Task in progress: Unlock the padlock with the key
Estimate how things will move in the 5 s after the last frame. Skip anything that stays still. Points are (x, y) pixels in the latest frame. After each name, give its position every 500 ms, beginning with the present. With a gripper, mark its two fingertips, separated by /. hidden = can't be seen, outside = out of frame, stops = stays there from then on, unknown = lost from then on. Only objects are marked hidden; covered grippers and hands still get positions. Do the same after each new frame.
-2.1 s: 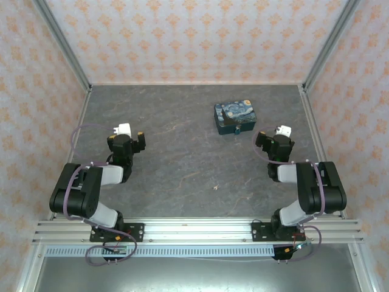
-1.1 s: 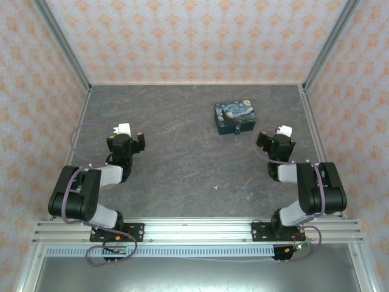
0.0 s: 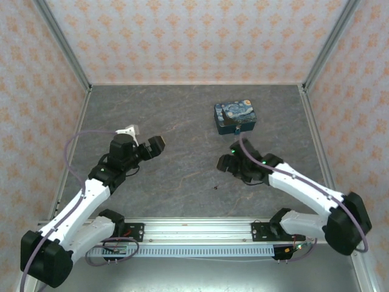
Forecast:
robot's left gripper: (143, 146)/(161, 140) (149, 149)/(167, 142) (149, 149)/(166, 142) (148, 149)/(166, 143) (147, 149)/(165, 143) (147, 150)/(165, 143) (158, 148)/(172, 137) (175, 137)/(184, 128) (182, 142)/(190, 135) (195, 144)/(202, 139) (201, 144)/(208, 140)
robot's right gripper: (222, 165)/(238, 172) (214, 184)/(225, 187) (214, 185)/(222, 187) (213, 191)/(219, 192) (215, 192)/(218, 193) (217, 190)/(218, 190) (216, 177)/(216, 177) (211, 156)/(211, 155) (212, 152)/(212, 152) (210, 153)/(210, 153) (208, 154)/(208, 153)

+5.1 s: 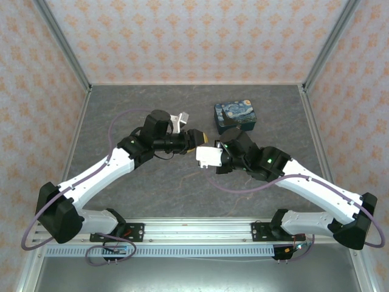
small silver key: hidden hidden hidden hidden (191, 135) (184, 137) (177, 139) stops
robot's left gripper: (200, 144)/(207, 140) (173, 142)/(181, 136) (170, 149)/(178, 143) (178, 151)/(181, 141) (174, 147)/(171, 136) (175, 143)/(172, 133) (177, 144)/(174, 133) (176, 141)/(173, 133) (175, 139)/(173, 134) (175, 139)/(173, 135) (174, 137)/(174, 137)
robot's right gripper: (208, 153)/(208, 153) (205, 162)/(205, 162) (206, 161)/(206, 161) (202, 149)/(202, 149) (190, 131)/(190, 130) (178, 138)/(178, 138) (175, 137)/(175, 137) (175, 140)/(175, 140) (177, 140)/(177, 140) stops

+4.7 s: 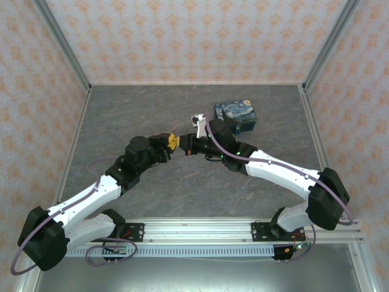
small silver key: (176, 141) (176, 141) (181, 116) (191, 114) (196, 113) (196, 113) (198, 114) (204, 123) (234, 155) (244, 160) (243, 160)
robot's left gripper: (175, 138)/(173, 135) (174, 137)/(174, 137) (180, 107)/(180, 107) (193, 103)/(193, 103) (196, 104)/(196, 104) (196, 104)/(196, 104) (197, 104)/(197, 104) (189, 106)/(201, 105) (201, 117)/(216, 111) (212, 128)/(227, 122) (208, 131)/(221, 125)
robot's right gripper: (178, 140)/(178, 140) (178, 139)/(180, 139) (196, 130)/(203, 131) (199, 121)/(201, 120) (195, 116)/(195, 115) (194, 116)/(194, 116) (195, 116)/(195, 116) (206, 127)/(206, 127) (237, 153)/(237, 153) (248, 157)/(248, 157) (247, 158)/(248, 158)

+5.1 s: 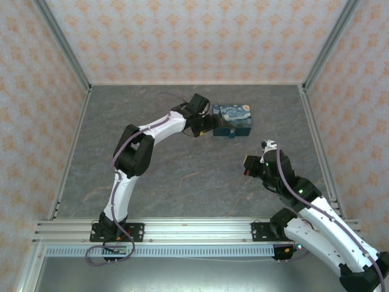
Starry Night tin box: (232, 120) (217, 128) (207, 133) (201, 137) (195, 140) (192, 142) (192, 142) (192, 142) (193, 141) (195, 140) (197, 139)
small teal padlock: (232, 134) (218, 143) (207, 148) (199, 152) (191, 155) (187, 156) (187, 156) (187, 156) hidden hidden hidden
robot's left gripper: (204, 132)/(218, 126) (189, 141)/(203, 135) (174, 152)/(187, 145) (160, 152)/(174, 145) (157, 151)/(173, 148) (165, 160)/(179, 159) (177, 161)/(189, 161) (180, 159)/(189, 159) (183, 156)/(192, 157) (185, 155)/(193, 156) (187, 154)/(194, 155)
robot's right gripper: (247, 158)/(247, 158) (241, 158)/(242, 158) (235, 157)/(236, 157) (222, 152)/(222, 152) (204, 142)/(204, 142) stops

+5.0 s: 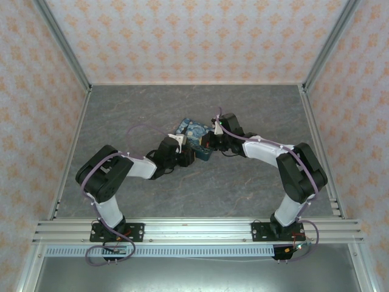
small silver key: hidden hidden hidden (208, 155) (204, 164) (200, 161) (198, 158) stops
robot's right gripper: (201, 143)/(201, 143) (201, 143)/(201, 143) (208, 145)/(208, 145) (210, 163)/(211, 163) (207, 168)/(207, 168) (203, 163)/(203, 163) (200, 161)/(200, 161) stops

